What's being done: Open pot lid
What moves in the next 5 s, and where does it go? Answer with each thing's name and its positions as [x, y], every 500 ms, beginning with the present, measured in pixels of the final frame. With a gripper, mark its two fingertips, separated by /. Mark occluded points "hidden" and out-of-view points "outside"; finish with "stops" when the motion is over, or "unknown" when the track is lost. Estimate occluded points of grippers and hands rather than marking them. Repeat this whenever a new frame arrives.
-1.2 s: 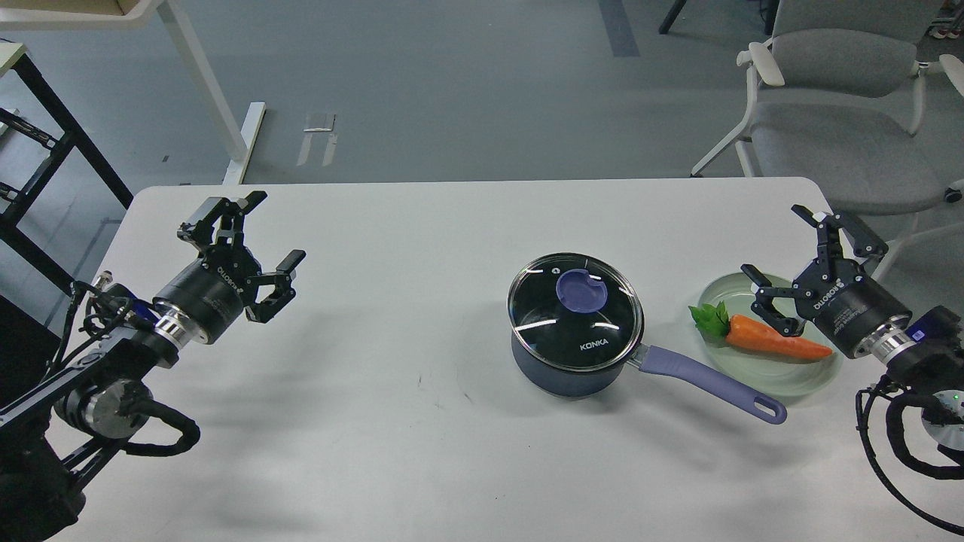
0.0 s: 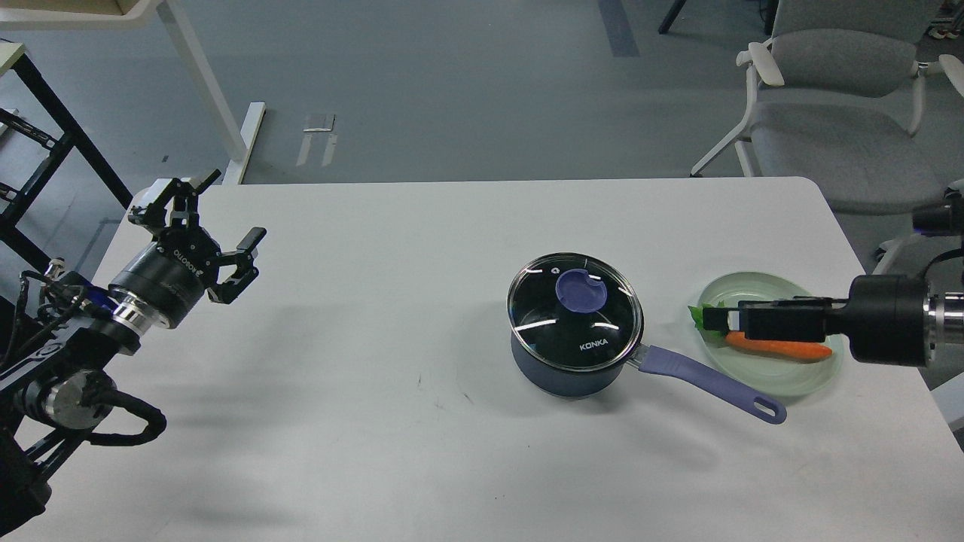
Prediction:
robot's left gripper: [209, 172]/[253, 225] [207, 169]/[252, 223] [211, 169]/[256, 223] [223, 167]/[265, 222] [242, 159]/[278, 215] [472, 196]/[442, 200] [583, 305]/[558, 246] [597, 320]/[575, 259] [597, 323]/[575, 265] [595, 327]/[576, 277] [600, 311]/[591, 288]
robot's right gripper: [706, 312]/[737, 308] [716, 412]/[745, 364] [701, 411]/[723, 368] [700, 404]/[712, 381] stops

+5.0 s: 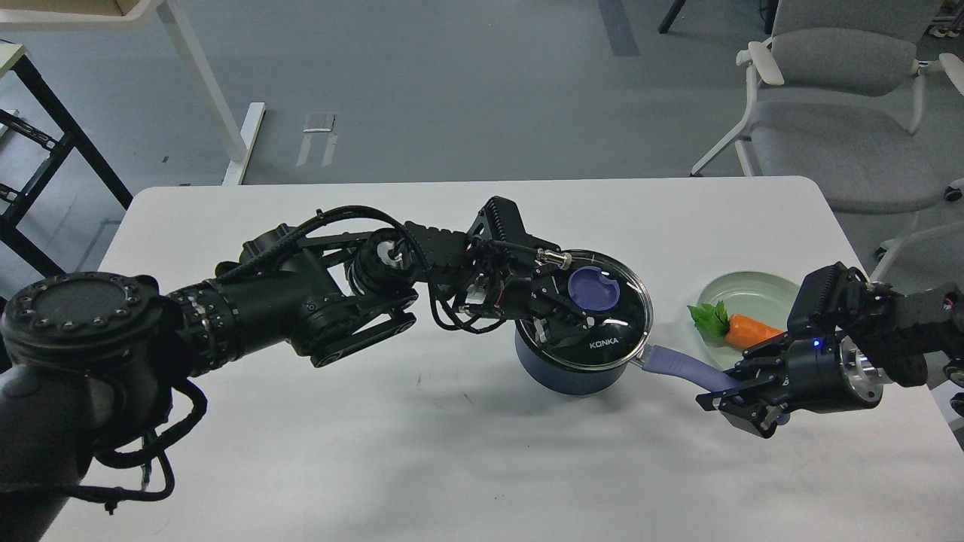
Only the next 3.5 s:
glass lid with purple knob: [586, 309] [493, 288] [375, 301] [306, 347] [286, 365] stops
robot's left gripper: [600, 311]/[591, 288] [547, 267]/[537, 245] [365, 291]/[353, 272] [308, 342]/[294, 323] [293, 362]/[276, 339] [293, 377]/[260, 333] [285, 333]/[244, 318] [226, 180]/[234, 236]
robot's right gripper: [703, 404]/[712, 386] [707, 406]/[716, 388] [706, 404]/[716, 386] [707, 403]/[716, 385] [706, 404]/[715, 385] [706, 404]/[715, 386] [705, 408]/[719, 381] [706, 390]/[736, 345]

